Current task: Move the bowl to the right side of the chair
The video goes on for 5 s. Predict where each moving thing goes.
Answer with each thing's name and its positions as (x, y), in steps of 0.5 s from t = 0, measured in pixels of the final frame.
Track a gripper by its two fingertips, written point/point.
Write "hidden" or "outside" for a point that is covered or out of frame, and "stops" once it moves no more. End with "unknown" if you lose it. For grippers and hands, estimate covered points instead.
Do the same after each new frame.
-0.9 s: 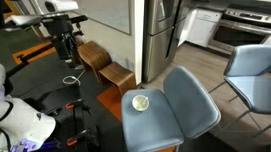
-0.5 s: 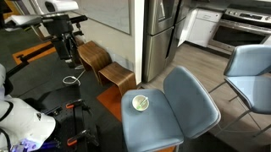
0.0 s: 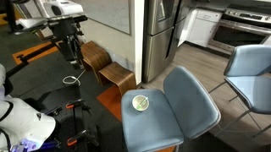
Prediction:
gripper: (80, 68)/(82, 59) (105, 86)/(104, 76) (115, 102)/(114, 91) (125, 109)/(125, 98) (134, 114)/(134, 103) (137, 113)/(137, 106) (139, 110)/(139, 109) (144, 119)/(144, 117) (151, 130)/(151, 128) (147, 131)/(147, 130) (146, 134)/(149, 128)

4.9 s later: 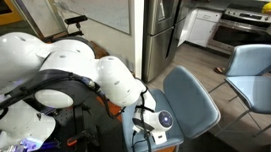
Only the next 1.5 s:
gripper: (146, 134)/(148, 129) (149, 135)/(153, 123) (147, 123)/(148, 111) (145, 106)/(142, 95)

